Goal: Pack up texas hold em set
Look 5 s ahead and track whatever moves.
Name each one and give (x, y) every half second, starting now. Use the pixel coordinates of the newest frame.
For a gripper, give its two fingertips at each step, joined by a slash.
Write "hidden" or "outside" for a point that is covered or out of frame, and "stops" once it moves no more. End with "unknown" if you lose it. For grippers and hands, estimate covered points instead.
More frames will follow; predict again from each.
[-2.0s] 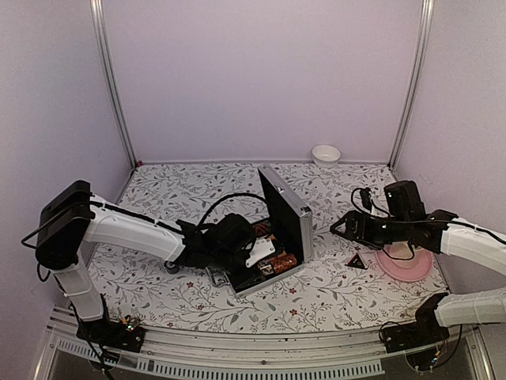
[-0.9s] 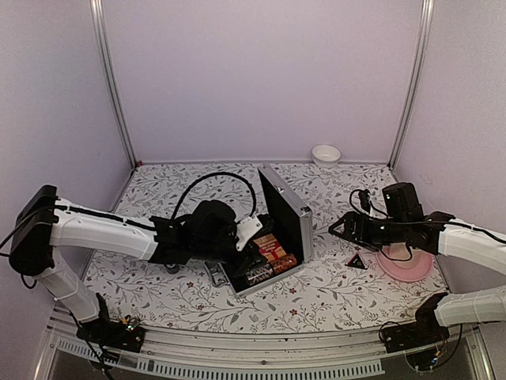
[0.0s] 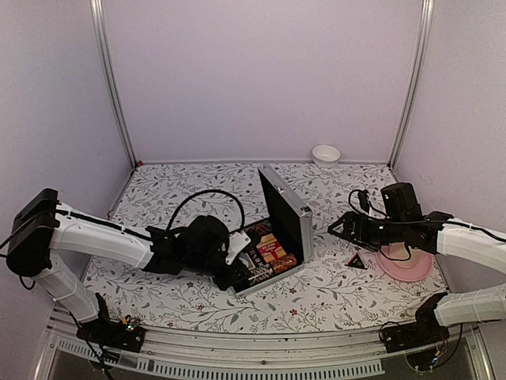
robot's left gripper: (246, 271)/(250, 275) (241, 276)/(244, 281) (243, 278)/(246, 282) (248, 277)/(250, 281) (242, 251)/(251, 263) (189, 224)/(210, 231) (140, 180)/(161, 176) (130, 180)/(152, 179) stops
robot's right gripper: (329, 230)/(349, 239) (329, 229)/(350, 239) (330, 229)/(350, 239) (330, 229)/(350, 239) (330, 228)/(351, 238) (335, 235)/(358, 243) (341, 256)/(369, 265) (344, 259)/(373, 268) (340, 264)/(368, 269) stops

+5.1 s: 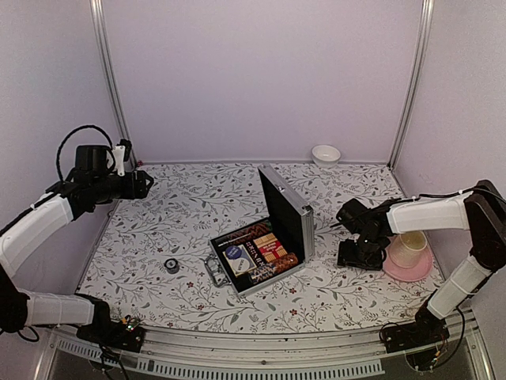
robot's right gripper: (342, 264)/(367, 268) (343, 263)/(364, 266) (338, 259)/(363, 262) (338, 258)/(361, 259) (339, 258)/(360, 259) (341, 258)/(359, 259) (334, 269)/(353, 267) (304, 302)/(323, 295) (264, 300)/(282, 291) (251, 257)/(270, 250) (258, 251)/(275, 243)

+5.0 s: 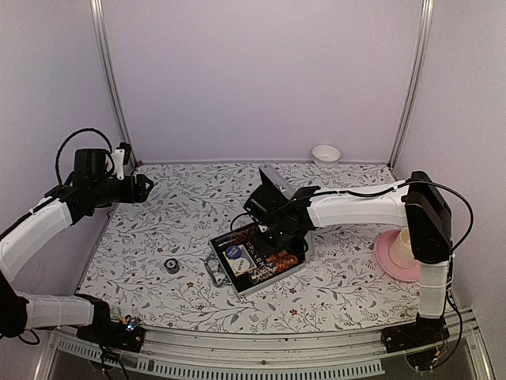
robot's left gripper: (130, 184)/(153, 185) (130, 184)/(153, 185) (130, 184)/(153, 185) (130, 184)/(153, 185) (132, 185)/(154, 186) (158, 222)/(177, 221) (165, 263)/(186, 261) (164, 264)/(184, 265) (161, 260)/(181, 262) (166, 264)/(183, 266) (168, 264)/(181, 266)
robot's right gripper: (258, 251)/(275, 243) (261, 250)/(277, 241) (260, 250)/(281, 239) (254, 250)/(275, 238) (233, 207)/(254, 190) (328, 154)/(354, 157) (338, 187)/(363, 193) stops

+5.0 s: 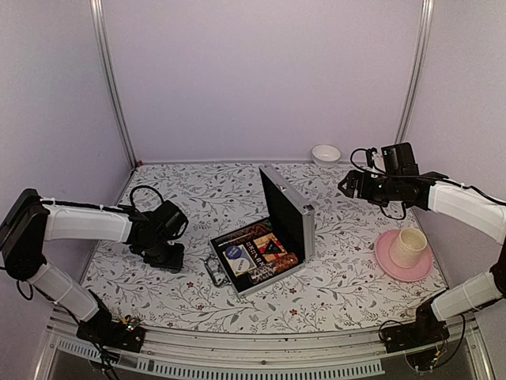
small black chip stack: (172, 266) hidden (215, 205) (226, 194) (227, 196) (229, 197) (234, 201) (235, 217) hidden hidden hidden
robot's left gripper: (168, 264)/(181, 266) (179, 243)/(191, 245) (207, 204)/(218, 210) (221, 187)/(233, 197) (223, 189)/(235, 199) (224, 191)/(237, 203) (180, 188)/(206, 202) (144, 199)/(172, 203) stops
robot's right gripper: (339, 186)/(363, 194) (334, 163)/(354, 172) (280, 141)/(292, 144) (230, 185)/(248, 183) (220, 192)/(233, 190) (225, 195)/(230, 194) (234, 193)/(241, 192) (227, 233)/(234, 231) (236, 269)/(243, 267) (239, 276)/(246, 273) (243, 276)/(250, 274)

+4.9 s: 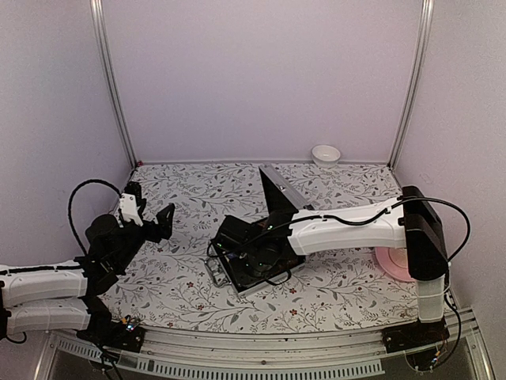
aluminum poker case: (268, 239) (268, 239) (268, 239) (268, 239) (268, 239) (268, 239) (262, 246) (255, 254) stops
robot's left gripper: (145, 201)/(173, 206) (147, 201)/(174, 207) (151, 203)/(178, 210) (150, 202)/(177, 209) (148, 201)/(175, 207) (150, 203)/(177, 209) (152, 205)/(179, 211) (152, 204)/(179, 211) (161, 211)/(183, 214) (190, 249)/(202, 243) (202, 273)/(211, 265)
robot's right gripper: (243, 277)/(250, 274) (243, 276)/(250, 273) (243, 275)/(257, 270) (232, 259)/(255, 251) (256, 148)/(288, 145) (311, 170)/(337, 177) (285, 187)/(309, 190) (252, 218)/(276, 214) (241, 218)/(261, 214) (227, 240)/(241, 236) (231, 254)/(244, 251)

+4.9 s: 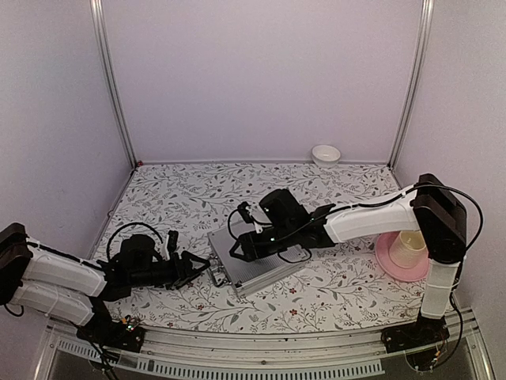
robot's left gripper: (200, 272)/(210, 264) (208, 274)/(216, 266) (211, 272)/(219, 264) (210, 273)/(218, 265) (210, 274)/(219, 267) (212, 272)/(221, 265) (213, 271)/(222, 264) (193, 235)/(207, 230) (205, 216)/(218, 212) (217, 226)/(227, 221) (217, 228)/(227, 224)
robot's right gripper: (231, 255)/(244, 252) (230, 253)/(243, 251) (230, 252)/(243, 251) (230, 252)/(243, 250) (231, 252)/(243, 250) (231, 252)/(243, 250) (231, 252)/(243, 250) (235, 253)/(250, 250) (267, 251)/(288, 250) (280, 260)/(303, 263) (278, 259)/(301, 265)

